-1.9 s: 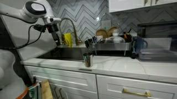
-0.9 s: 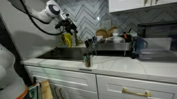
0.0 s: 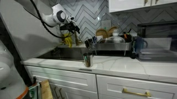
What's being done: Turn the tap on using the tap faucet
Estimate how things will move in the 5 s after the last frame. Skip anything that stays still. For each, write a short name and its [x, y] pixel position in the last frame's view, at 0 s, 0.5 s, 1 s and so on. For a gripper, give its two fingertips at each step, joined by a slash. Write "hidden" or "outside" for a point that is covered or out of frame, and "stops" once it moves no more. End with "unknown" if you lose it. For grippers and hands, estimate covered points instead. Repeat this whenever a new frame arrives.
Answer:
gripper: [79, 33]/[74, 34] [77, 37]/[72, 36] [78, 37]/[73, 35] [78, 37]/[73, 35] [80, 38]/[74, 37] [82, 37]/[76, 37] [82, 39]/[76, 38] [83, 38]/[77, 38] [84, 37]/[78, 37] [85, 38]/[79, 38] [85, 38]/[79, 38]

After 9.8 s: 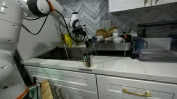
gripper: [85, 38]/[79, 37] [84, 39]/[79, 38] [85, 38]/[79, 37] [83, 39]/[80, 38] [83, 39]/[79, 38] [81, 39]/[81, 39] [81, 39]/[81, 39] [81, 39]/[81, 39] [81, 40]/[80, 40] [81, 40]/[80, 40] [81, 41]/[79, 41]

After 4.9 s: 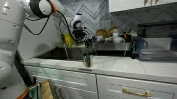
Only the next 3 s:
gripper: [81, 41]/[79, 41] [82, 39]/[77, 39] [83, 37]/[77, 36] [83, 32]/[76, 32] [81, 30]/[73, 30] [77, 29]/[69, 29] [72, 30]/[64, 29]

